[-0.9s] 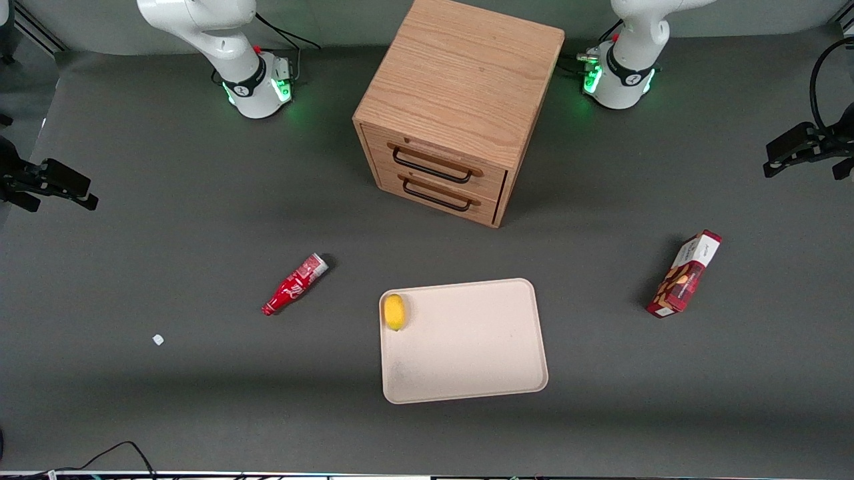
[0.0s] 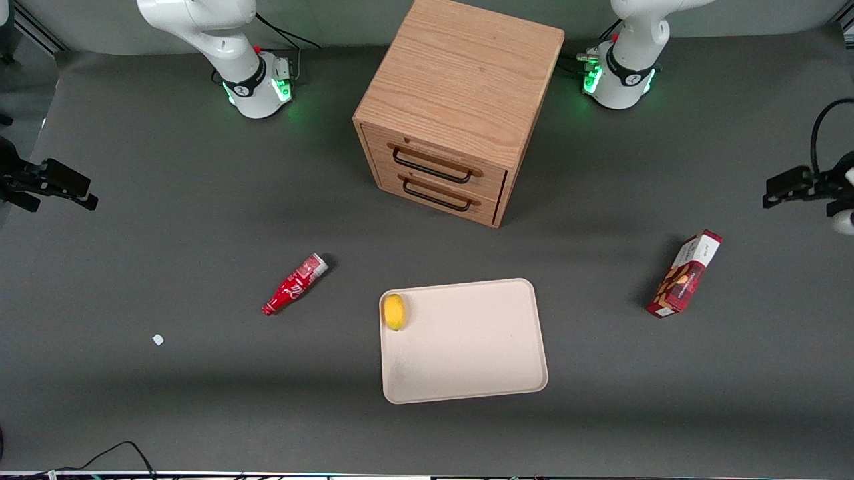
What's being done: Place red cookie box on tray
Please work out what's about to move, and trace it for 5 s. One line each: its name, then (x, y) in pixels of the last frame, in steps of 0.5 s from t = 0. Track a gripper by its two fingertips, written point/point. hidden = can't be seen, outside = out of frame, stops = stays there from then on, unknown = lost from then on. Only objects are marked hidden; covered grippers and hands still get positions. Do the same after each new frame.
red cookie box: (685, 273) (685, 273) (685, 273) (685, 273) (683, 273) (694, 273) (722, 273) (712, 269) (616, 286) (549, 304) (532, 318)
gripper: (766, 203)/(825, 211) (722, 243)/(771, 253) (689, 262)/(732, 274) (665, 265)/(703, 278) (671, 270)/(695, 278) (680, 275)/(688, 277) (720, 273)/(728, 275) (715, 266)/(723, 268) (611, 278)/(620, 277) (533, 310)/(540, 309) (523, 323)/(529, 321)

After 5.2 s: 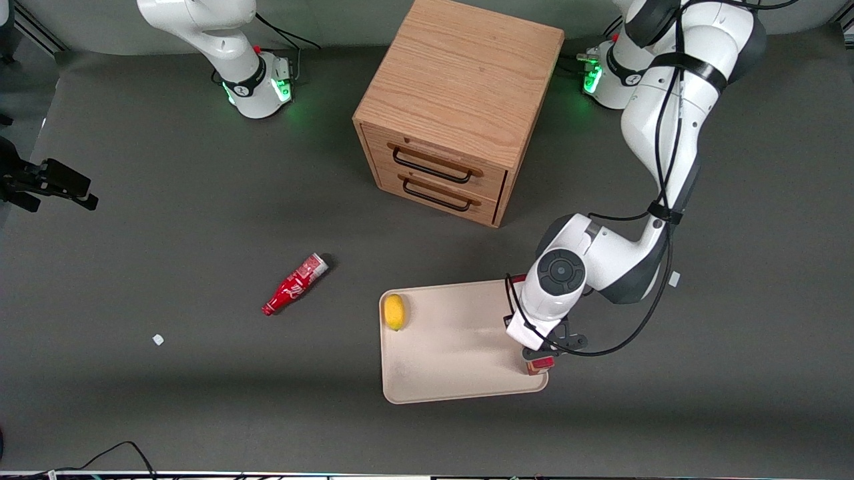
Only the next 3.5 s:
gripper: (527, 327)/(533, 326) (522, 331)/(537, 327) (506, 335)/(544, 328) (530, 352)/(570, 341) (601, 327)/(646, 317) (701, 256)/(751, 249) (736, 200)/(791, 194) (756, 179)/(816, 177)

